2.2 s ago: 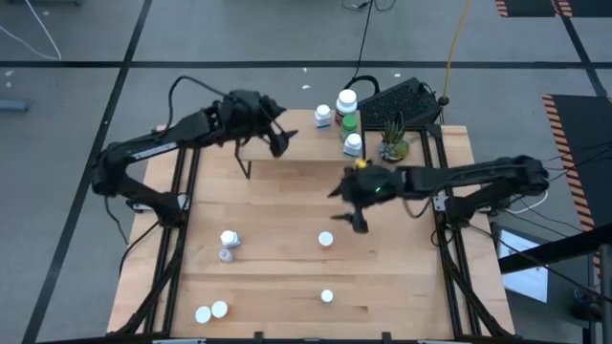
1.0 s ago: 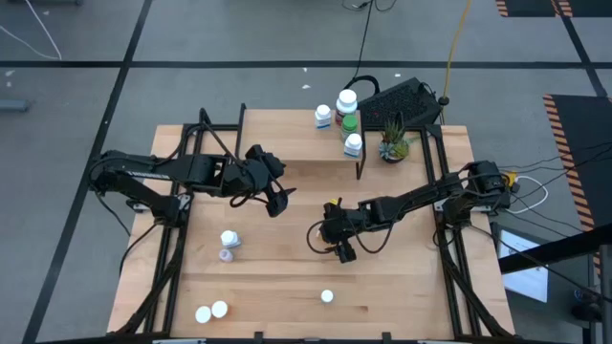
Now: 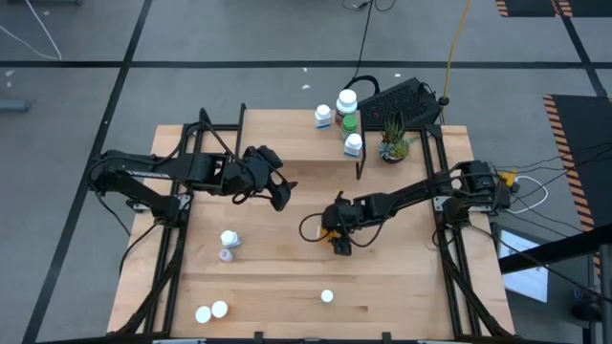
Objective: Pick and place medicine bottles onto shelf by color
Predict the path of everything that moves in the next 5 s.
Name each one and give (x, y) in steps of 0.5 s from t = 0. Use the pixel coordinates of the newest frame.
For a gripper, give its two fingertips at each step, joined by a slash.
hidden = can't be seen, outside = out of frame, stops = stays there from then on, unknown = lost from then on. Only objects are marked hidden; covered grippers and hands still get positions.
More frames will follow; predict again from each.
orange pill bottle with white cap: (329, 232) (324, 213) (319, 194) (319, 189) (322, 187) (326, 181) (331, 174) (323, 182) (333, 174) (336, 169) (330, 168)
robot's left gripper: (284, 165)/(298, 183) (276, 161)/(290, 175) (282, 142)/(287, 169) (318, 157)/(321, 187) (311, 156)/(310, 185) (323, 163)/(319, 195) (330, 155)/(329, 189) (328, 144)/(329, 179) (303, 133)/(303, 169) (337, 151)/(337, 186) (343, 156)/(341, 189)
robot's right gripper: (328, 242)/(329, 227) (316, 232)/(317, 221) (311, 205)/(310, 192) (319, 201)/(316, 185) (324, 192)/(321, 176) (333, 185)/(328, 168) (337, 181)/(331, 164) (326, 188)/(320, 172) (350, 170)/(341, 155) (351, 171)/(338, 162) (336, 171)/(326, 165)

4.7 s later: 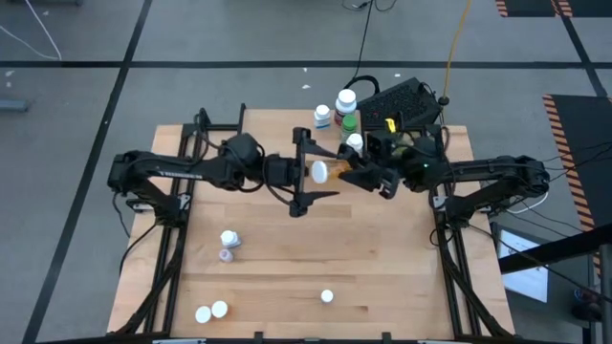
orange pill bottle with white cap: (332, 171) (329, 165) (319, 170) (308, 174) (309, 177) (313, 181) (314, 183) (314, 172) (320, 147) (326, 132) (322, 134)
robot's left gripper: (342, 158)/(340, 193) (339, 152)/(337, 177) (336, 158)/(333, 179) (313, 166)/(313, 182) (317, 175)/(317, 190) (321, 181)/(321, 195) (321, 179)/(321, 194) (317, 173)/(319, 188) (297, 153)/(308, 174) (295, 147)/(305, 170) (294, 141)/(305, 163)
robot's right gripper: (340, 173)/(328, 165) (337, 172)/(326, 165) (331, 173)/(321, 163) (323, 171)/(324, 153) (316, 182)/(316, 156) (313, 198)/(311, 175) (315, 190)/(315, 173) (314, 184)/(314, 170) (316, 142)/(323, 130) (317, 147)/(323, 136) (310, 143)/(318, 134)

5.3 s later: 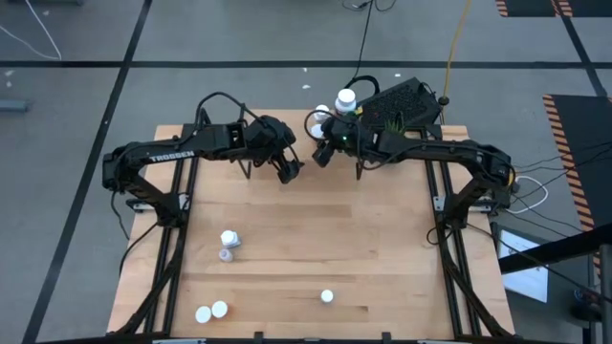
robot's left gripper: (293, 143)/(304, 164) (293, 142)/(304, 164) (302, 149)/(311, 170) (316, 146)/(324, 168) (318, 135)/(328, 156) (294, 154)/(306, 175) (296, 201)/(308, 224) (292, 216)/(304, 238) (291, 217)/(303, 239) (291, 216)/(303, 238) (292, 210)/(305, 230)
robot's right gripper: (314, 138)/(322, 129) (316, 138)/(324, 129) (316, 134)/(328, 122) (328, 132)/(338, 119) (330, 157)/(337, 143) (331, 223)/(329, 208) (336, 289)/(324, 272) (334, 306)/(320, 291) (329, 303)/(320, 293) stops

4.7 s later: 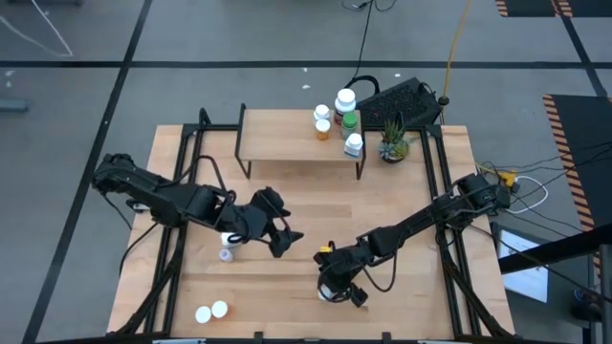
small white-capped bottle: (325, 293) (324, 292) (315, 273) (318, 177) (324, 137) (325, 146) stops
robot's left gripper: (292, 214)/(304, 235) (292, 209)/(306, 229) (291, 207)/(304, 227) (274, 176)/(290, 194) (273, 161)/(288, 180) (274, 160)/(289, 178) (249, 164)/(267, 179) (220, 208)/(235, 228) (225, 228)/(233, 250) (221, 225)/(233, 245) (198, 227)/(216, 243)
robot's right gripper: (328, 302)/(318, 289) (327, 299)/(319, 290) (316, 278)/(311, 270) (307, 172)/(311, 162) (318, 139)/(325, 132) (322, 145)/(328, 138) (321, 145)/(329, 135) (316, 145)/(326, 131) (309, 162)/(317, 144) (308, 167)/(315, 149) (268, 233)/(268, 212)

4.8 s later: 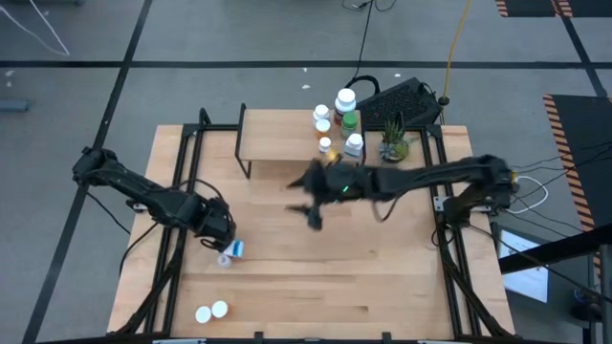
white bottle with blue label: (229, 247) (229, 247) (229, 247) (227, 247) (227, 248) (226, 246) (226, 243) (225, 243) (219, 245) (218, 241) (243, 236)
robot's left gripper: (204, 223)/(221, 240) (195, 230)/(212, 248) (188, 234)/(206, 251) (202, 235)/(218, 251) (215, 236)/(232, 249) (233, 228)/(251, 236) (228, 228)/(247, 237) (223, 227)/(235, 245) (222, 229)/(232, 248) (215, 228)/(222, 242) (250, 223)/(252, 232)
robot's right gripper: (286, 206)/(289, 186) (255, 260)/(253, 236) (236, 260)/(237, 235) (236, 253)/(239, 230) (251, 243)/(254, 220) (291, 221)/(296, 202) (310, 223)/(316, 207) (309, 226)/(313, 208) (308, 226)/(313, 208) (306, 224)/(311, 207) (301, 227)/(306, 221)

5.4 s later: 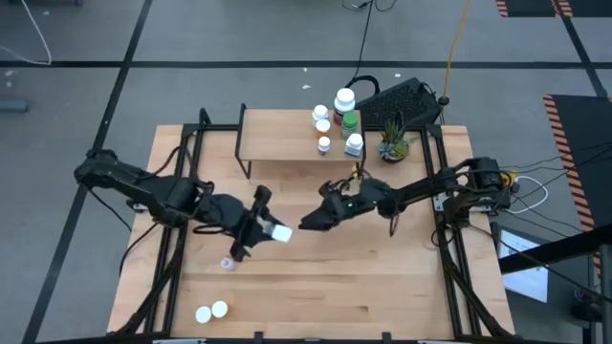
white bottle with blue label: (277, 231) (295, 217) (297, 211) (300, 216) (300, 224) (299, 233) (298, 240) stops
robot's left gripper: (285, 225)/(280, 236) (299, 218)/(296, 227) (303, 218)/(298, 223) (305, 223)/(300, 228) (307, 216)/(301, 224) (306, 203)/(304, 229) (285, 180)/(295, 200) (287, 214)/(289, 234) (293, 217)/(290, 236) (300, 225)/(291, 243) (297, 231)/(290, 247)
robot's right gripper: (301, 221)/(299, 227) (304, 220)/(296, 214) (306, 202)/(297, 202) (301, 204)/(296, 214) (300, 207)/(297, 211) (302, 202)/(298, 203) (300, 213)/(297, 212) (307, 244)/(305, 235) (335, 235)/(334, 219) (338, 245)/(338, 228) (338, 245)/(338, 228)

